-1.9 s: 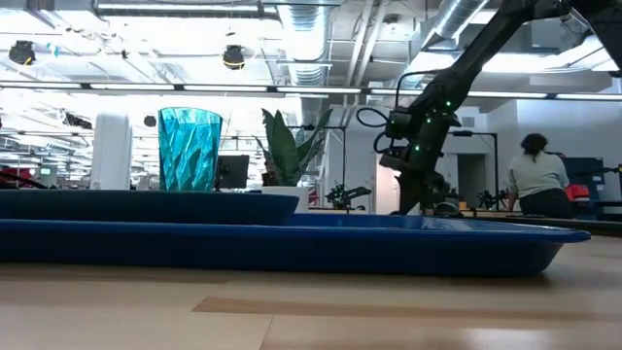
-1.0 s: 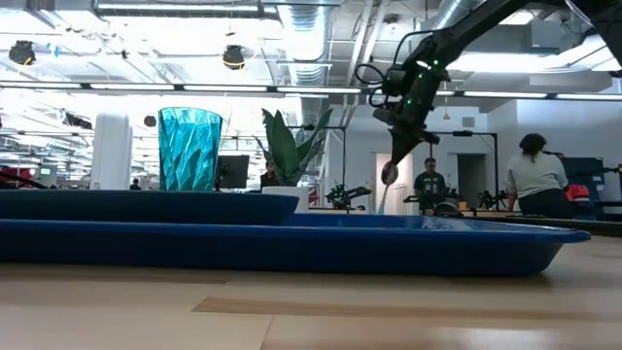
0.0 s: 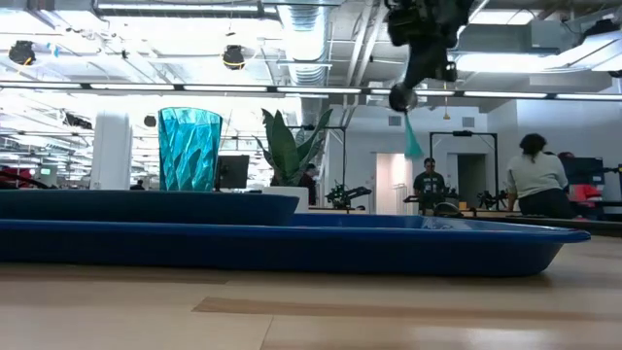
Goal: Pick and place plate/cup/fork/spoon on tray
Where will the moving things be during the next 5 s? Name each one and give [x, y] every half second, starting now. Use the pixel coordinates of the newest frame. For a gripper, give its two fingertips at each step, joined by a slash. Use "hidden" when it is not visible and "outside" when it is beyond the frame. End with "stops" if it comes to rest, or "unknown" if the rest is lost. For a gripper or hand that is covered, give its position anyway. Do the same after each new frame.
metal spoon with teal handle: [407, 119] [363, 169] [350, 206] [352, 215] [359, 224] stops
robot's right gripper: [407, 84]/[407, 84] [360, 137]/[360, 137] [348, 184]/[348, 184] [351, 194]/[352, 196] [355, 197]/[360, 203] [386, 153]/[396, 159] [407, 210]/[427, 212] [420, 234]/[431, 235] [427, 216]/[427, 216] [435, 155]/[435, 155] [460, 107]/[461, 107]

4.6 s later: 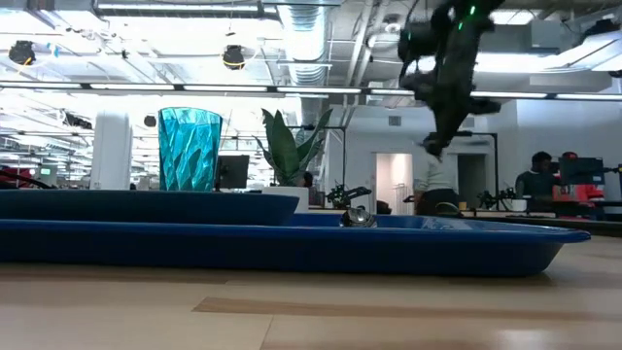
metal fork: [433, 150] [431, 163] [429, 176] [426, 189] [415, 201] [404, 213] [402, 217] [398, 227] stops
robot's right gripper: [441, 144]/[441, 144] [455, 112]/[456, 112] [401, 182]/[403, 182] [423, 188]/[426, 189] [415, 209]/[418, 210] [408, 223]/[410, 224] [406, 225]/[415, 227] [413, 225]/[428, 228] [382, 71]/[391, 81] outside outside

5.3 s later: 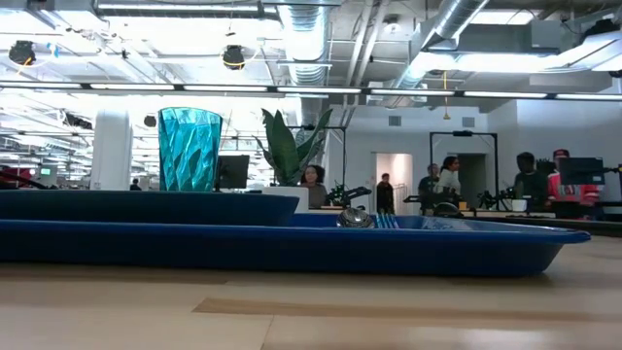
robot's left gripper: outside outside outside [137, 3]/outside [154, 73]/[140, 39] [157, 69]/[144, 38] [156, 72]/[144, 41] stops
robot's right gripper: outside outside outside outside/[504, 10] [499, 27]/[493, 37] [492, 55]/[487, 64] [479, 95]/[478, 102] stops

